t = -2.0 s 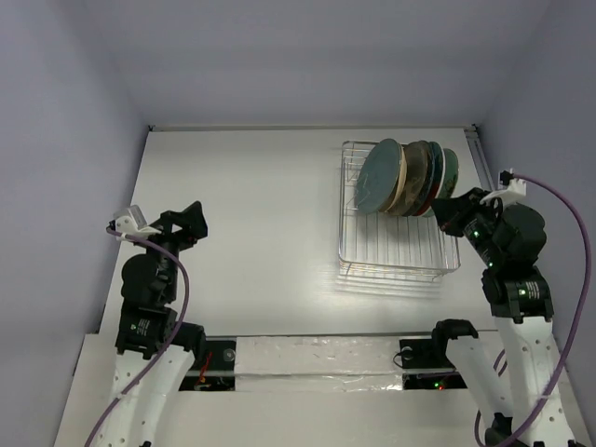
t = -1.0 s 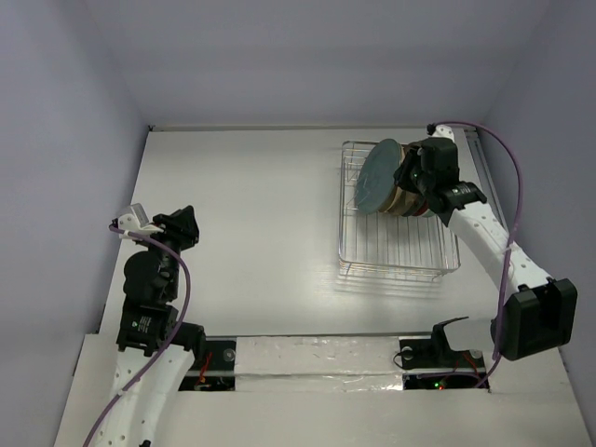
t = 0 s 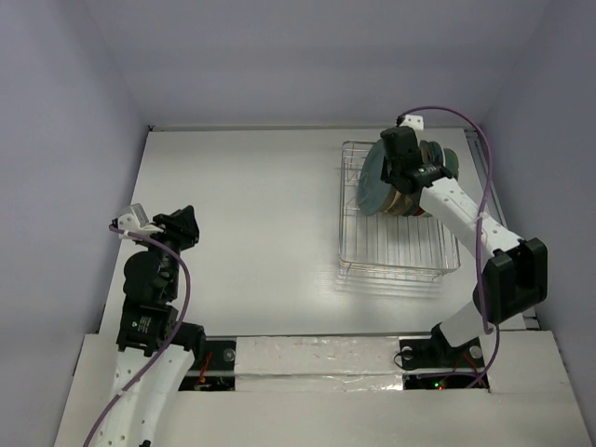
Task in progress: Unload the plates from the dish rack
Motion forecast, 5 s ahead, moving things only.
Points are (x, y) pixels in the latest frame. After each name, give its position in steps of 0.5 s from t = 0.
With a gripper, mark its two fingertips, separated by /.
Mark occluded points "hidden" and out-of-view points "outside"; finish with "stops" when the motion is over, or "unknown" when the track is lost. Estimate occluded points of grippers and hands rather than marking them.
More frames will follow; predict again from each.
dark teal plate: (375, 176) (359, 136) (265, 193) (260, 206) (259, 214) stops
tan plate with bird and leaves: (391, 178) (391, 178) (391, 178) (391, 178) (391, 178) (391, 178) (391, 178) (394, 170) (376, 143) (282, 187) (260, 209)
right gripper: (384, 170)/(382, 180) (380, 145)/(379, 156) (286, 182)/(286, 187) (279, 200)/(281, 205) (273, 214)/(282, 217) (318, 177)/(321, 188) (364, 171)/(368, 182) (383, 165)/(388, 172) (386, 155)/(386, 163) (302, 189)/(304, 194) (280, 210)/(283, 213)

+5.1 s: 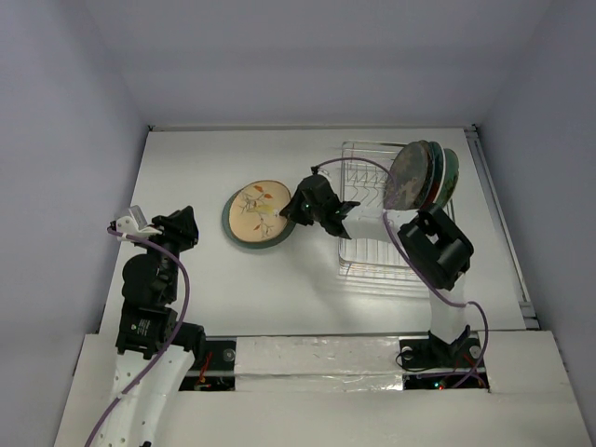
grey reindeer plate: (407, 178) (407, 178) (407, 178) (407, 178) (406, 178) (407, 176) (390, 146) (290, 173) (261, 203) (261, 212) (264, 214)
right gripper: (280, 212)/(283, 216) (280, 214)/(295, 222) (331, 197)/(334, 207) (404, 183)/(415, 189) (402, 188)/(413, 191) (404, 181)/(410, 184) (401, 160)/(401, 168) (307, 179)/(310, 183) (278, 207)/(281, 210) (272, 215)/(288, 221) (297, 207)/(303, 217)

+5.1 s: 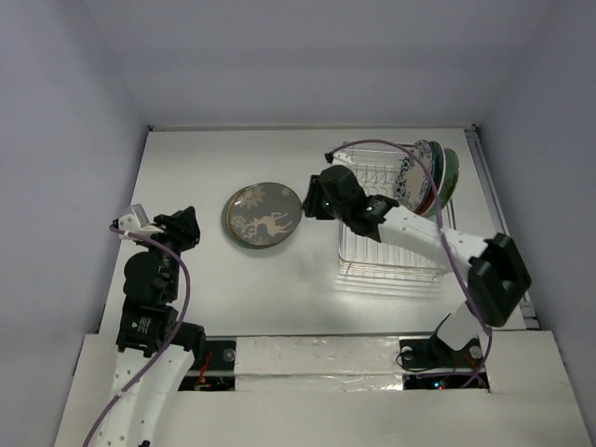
white plate with blue floral rim: (415, 177) (415, 177) (415, 177) (416, 177) (419, 156) (334, 162) (264, 189) (263, 202) (266, 210) stops
right gripper: (304, 205)/(306, 216) (394, 195)/(402, 202) (401, 195)/(411, 200) (407, 189)/(415, 194) (416, 177)/(420, 182) (349, 182)/(351, 188) (288, 201)/(291, 205) (281, 214)/(286, 218) (281, 222)/(295, 226) (337, 213)/(355, 219) (426, 189)/(437, 198)

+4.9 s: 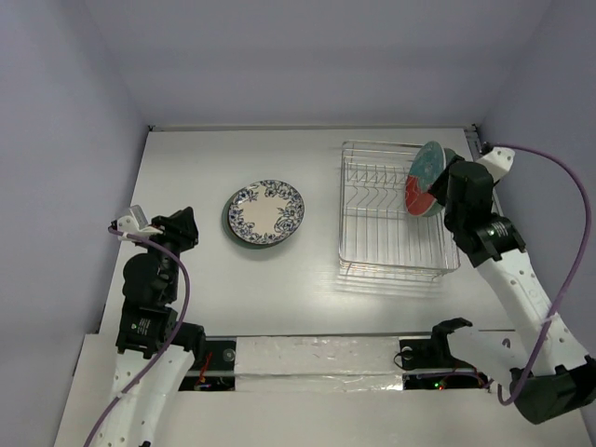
red and teal flower plate: (426, 178) (426, 178) (425, 171) (405, 157) (276, 177) (261, 204) (265, 207) stops
light green plate: (436, 182) (436, 182) (436, 182) (436, 182) (436, 182) (436, 182) (436, 182) (436, 182) (436, 182) (440, 176) (422, 157)
right gripper: (428, 190)/(440, 200) (424, 187)/(434, 193) (426, 179)/(432, 183) (406, 167)/(410, 173) (300, 180)/(303, 185) (281, 208)/(286, 212) (282, 208)/(300, 214) (346, 195)/(353, 207) (427, 187)/(439, 195) (439, 186)/(446, 191) (426, 169)/(430, 175)

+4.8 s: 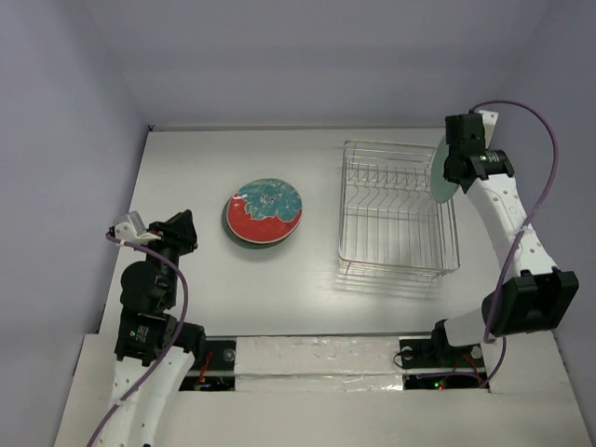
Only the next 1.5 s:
light green plate: (447, 166) (373, 139) (254, 195) (261, 205)
right gripper: (446, 174)/(451, 179) (388, 160)/(390, 167) (277, 204)/(280, 208) (272, 214)/(290, 220)

